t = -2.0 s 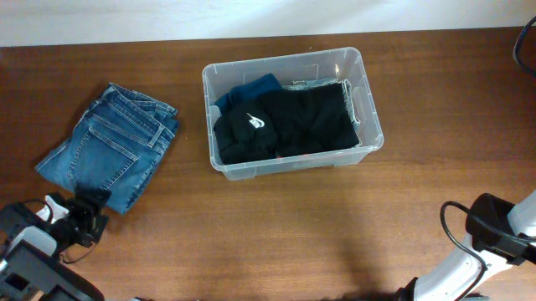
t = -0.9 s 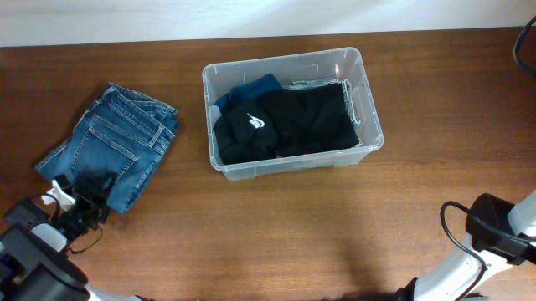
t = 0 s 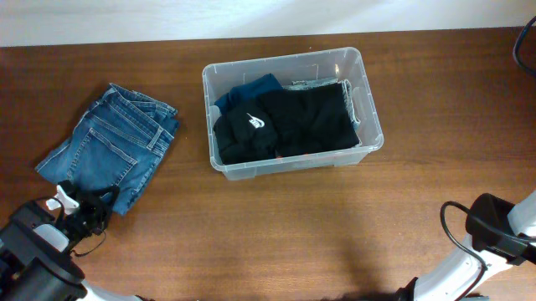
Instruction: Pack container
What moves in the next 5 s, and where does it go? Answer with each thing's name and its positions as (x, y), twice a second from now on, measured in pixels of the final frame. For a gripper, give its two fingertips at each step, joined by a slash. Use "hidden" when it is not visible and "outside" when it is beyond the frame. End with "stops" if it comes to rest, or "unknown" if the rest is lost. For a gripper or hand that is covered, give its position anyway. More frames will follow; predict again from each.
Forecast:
folded blue jeans: (112, 148) (112, 148) (112, 143) (112, 137) (133, 120) (188, 85) (243, 49) (291, 54) (329, 60) (333, 66) (328, 80)
robot's left gripper: (117, 189)/(117, 187) (116, 188)/(116, 186) (98, 174)/(98, 171) (75, 160)/(76, 157) (99, 98)/(101, 95) (149, 38)/(152, 41) (235, 41)/(238, 45) (303, 42)/(305, 47) (317, 47)/(318, 52) (332, 53)/(333, 58) (322, 59)/(322, 63)

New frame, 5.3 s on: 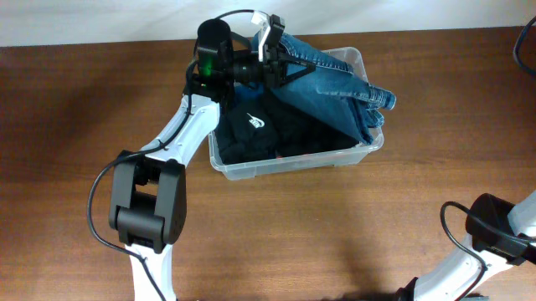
folded blue jeans: (322, 89) (321, 96) (316, 103) (312, 108) (302, 112) (291, 117) (286, 119) stops
clear plastic bin: (291, 112) (291, 112) (291, 112) (291, 112) (288, 112) (282, 113) stops
robot's left gripper: (314, 64)/(315, 67) (305, 72)/(305, 74) (289, 90)/(291, 91) (280, 100)/(283, 100) (256, 112)/(260, 112) (243, 126)/(247, 127) (225, 134)/(244, 135) (216, 129)/(237, 129) (229, 108)/(229, 108) (257, 100)/(257, 100) (269, 137)/(269, 137)

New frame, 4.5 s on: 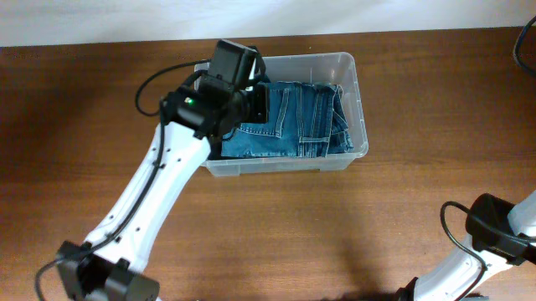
robot's left gripper: (258, 101)/(258, 101) (269, 137)/(269, 137) (272, 129)/(272, 129) (296, 139)/(296, 139) (303, 150)/(303, 150) (303, 150)/(303, 150) (307, 143)/(307, 143) (301, 128)/(301, 129) (247, 96)/(253, 97) (243, 117)/(253, 118) (244, 98)/(260, 98)

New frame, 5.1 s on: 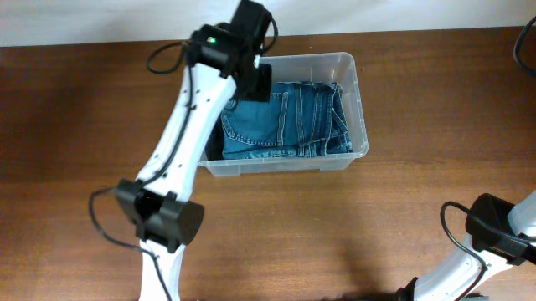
robot's left gripper: (240, 89)/(264, 90) (265, 100)/(266, 100) (292, 141)/(292, 141) (292, 146)/(321, 153) (299, 152)/(328, 167) (288, 140)/(314, 161) (308, 138)/(312, 143) (318, 132)/(324, 138) (312, 127)/(334, 147) (308, 137)/(308, 137) (292, 142)/(292, 142)

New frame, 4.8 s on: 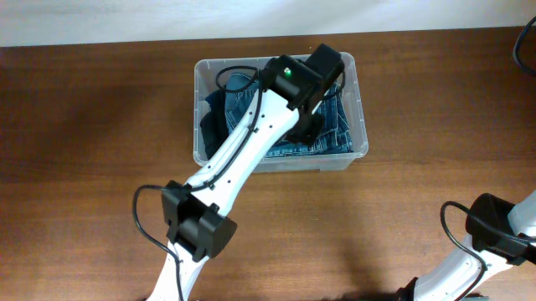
robot's left gripper: (294, 136)/(294, 136) (292, 148)/(292, 148) (284, 122)/(284, 122) (259, 111)/(259, 111) (266, 95)/(266, 95) (311, 108)/(311, 108) (316, 139)/(316, 139) (316, 146)/(316, 146) stops

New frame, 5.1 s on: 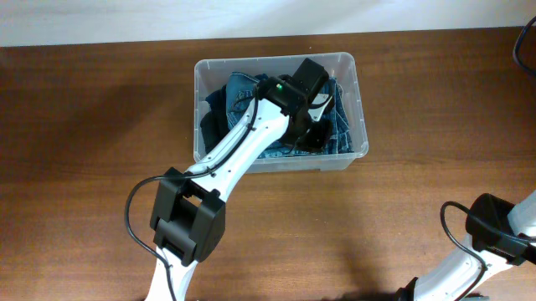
robot's left gripper: (321, 146)/(321, 146) (327, 143)/(328, 144) (312, 125)/(319, 126) (189, 114)/(196, 114) (132, 168)/(138, 166) (94, 256)/(128, 241) (124, 223)/(162, 200) (134, 224)/(172, 203) stops

